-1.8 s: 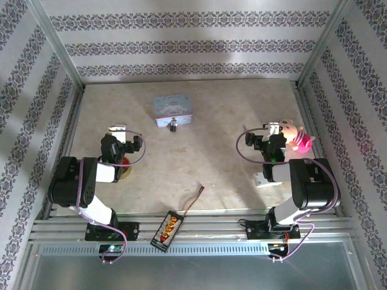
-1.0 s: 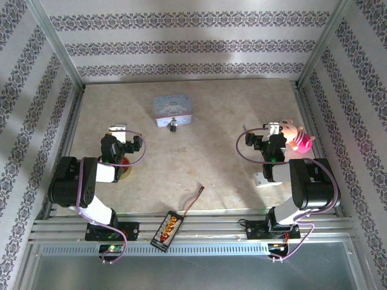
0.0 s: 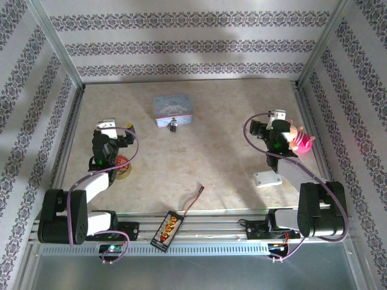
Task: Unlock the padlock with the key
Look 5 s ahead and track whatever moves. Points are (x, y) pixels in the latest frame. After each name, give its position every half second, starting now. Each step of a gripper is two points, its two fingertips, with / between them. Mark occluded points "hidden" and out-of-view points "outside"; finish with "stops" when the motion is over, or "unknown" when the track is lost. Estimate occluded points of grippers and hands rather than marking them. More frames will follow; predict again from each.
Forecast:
small metal key: (246, 129) hidden hidden hidden hidden hidden (223, 123) (204, 123) (190, 120) (187, 118) (186, 118)
robot's left gripper: (107, 126)/(128, 125) (108, 124)/(127, 118) (111, 126)/(129, 119) (112, 127)/(129, 120) (112, 128)/(130, 120) (113, 129)/(130, 121) (116, 126)/(131, 117) (143, 123)/(157, 117) (168, 122)/(178, 121) (179, 118)/(185, 118) (183, 117)/(185, 117)
robot's right gripper: (256, 121)/(275, 123) (246, 124)/(258, 126) (245, 127)/(255, 130) (244, 129)/(252, 131) (246, 130)/(251, 133) (247, 131)/(247, 131) (235, 128)/(235, 128) (206, 127)/(206, 127) (191, 120)/(191, 120) (187, 121)/(187, 121) (187, 119)/(187, 119)

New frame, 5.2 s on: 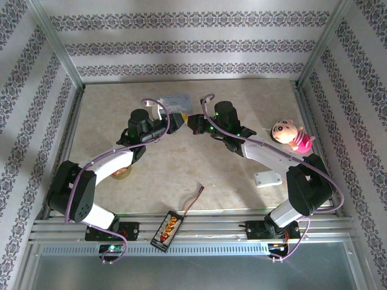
small metal key: (186, 118) (184, 117) (182, 118) (180, 118) (178, 118) (177, 117) (177, 117) (177, 117) (177, 116) (177, 116) (174, 111)
robot's left gripper: (181, 116)/(185, 116) (183, 114)/(183, 114) (177, 106)/(177, 106) (176, 116)/(176, 116) (177, 117)/(177, 117) (176, 117)/(176, 117) (175, 117)/(175, 117) (175, 117)/(175, 117) (175, 117)/(175, 117) (174, 117)/(176, 116) (164, 111)/(171, 108)
robot's right gripper: (186, 119)/(186, 119) (186, 119)/(186, 119) (185, 132)/(191, 127) (177, 135)/(184, 127) (175, 132)/(180, 126) (174, 130)/(180, 123) (175, 126)/(181, 119) (174, 125)/(180, 119) (174, 123)/(179, 118) (177, 120)/(177, 120) (192, 120)/(192, 120)

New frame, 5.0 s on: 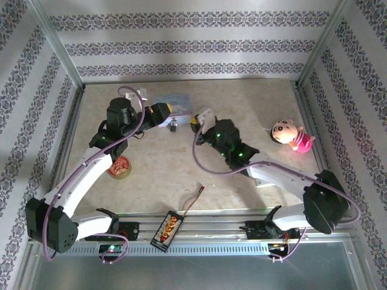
small metal key: (174, 111) (183, 119) (189, 123) (191, 124) (192, 124) (190, 123) (187, 119) (185, 114) (183, 111) stops
robot's left gripper: (164, 111)/(171, 108) (169, 112)/(180, 114) (186, 121)/(189, 122) (188, 122)/(189, 122) (189, 122)/(190, 122) (189, 121)/(189, 121) (186, 113)/(186, 113) (185, 111)/(185, 111) (183, 108)/(183, 108) stops
robot's right gripper: (192, 120)/(192, 120) (192, 129)/(192, 129) (189, 131)/(189, 131) (188, 130)/(188, 130) (188, 130)/(188, 130) (188, 129)/(188, 129) (193, 120)/(194, 120) (186, 115)/(187, 115) (183, 115)/(184, 115) stops

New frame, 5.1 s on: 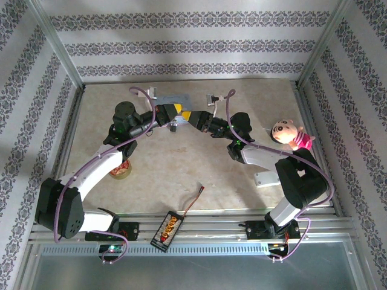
small metal key: (183, 111) (188, 112) (193, 113) (204, 119) (216, 127) (226, 132) (226, 132) (226, 131) (225, 133) (220, 139) (217, 147)
light blue tin box: (173, 111) (173, 111) (173, 111) (173, 111) (173, 111) (173, 111) (173, 110) (174, 109) (174, 109) (174, 112) (177, 123)
robot's left gripper: (181, 107)/(181, 107) (181, 106)/(181, 106) (161, 108)/(174, 105) (165, 123)/(186, 123) (170, 128)/(186, 129) (166, 130)/(178, 131) (167, 126)/(178, 126) (169, 126)/(179, 126) (172, 125)/(177, 125) (173, 128)/(178, 127) (177, 144)/(182, 142)
robot's right gripper: (183, 114)/(183, 114) (183, 114)/(183, 114) (191, 116)/(191, 116) (204, 126)/(204, 126) (222, 134)/(222, 134) (227, 136)/(227, 136) (227, 136)/(227, 136) (227, 135)/(227, 135) (226, 136)/(226, 136) (221, 140)/(221, 140) (217, 151)/(217, 151)

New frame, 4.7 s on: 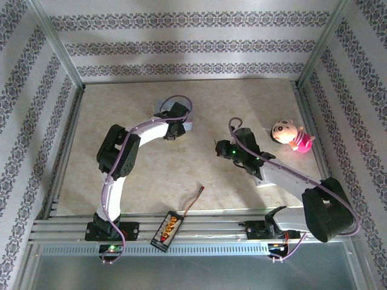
small metal key: (216, 143) (217, 150) (208, 157) (204, 159) (202, 158) (201, 157) (200, 155) (200, 154) (200, 153) stops
light blue tin box: (174, 115) (179, 129) (183, 130) (185, 130) stops
robot's left gripper: (172, 134)/(177, 132) (182, 148)/(188, 146) (189, 146)/(195, 145) (190, 147)/(196, 145) (191, 147)/(196, 144) (192, 146)/(197, 143) stops
robot's right gripper: (217, 146)/(217, 146) (218, 152)/(218, 152) (208, 159)/(208, 159) (204, 160)/(204, 160) (202, 158)/(202, 158) (202, 157)/(202, 157) (201, 155)/(201, 155) (202, 154)/(202, 154) stops

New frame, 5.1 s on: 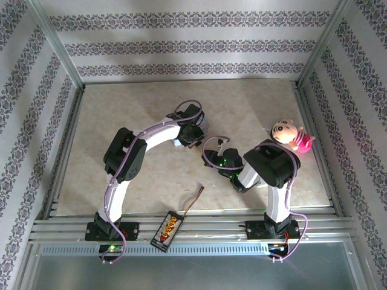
small metal key: (202, 150) (203, 149) (203, 147) (203, 146) (203, 145) (203, 144) stops
robot's right gripper: (203, 151)/(203, 151) (203, 150)/(203, 150) (205, 148)/(205, 148) (204, 147)/(204, 147) (204, 147)/(204, 147) (204, 145)/(204, 145) stops

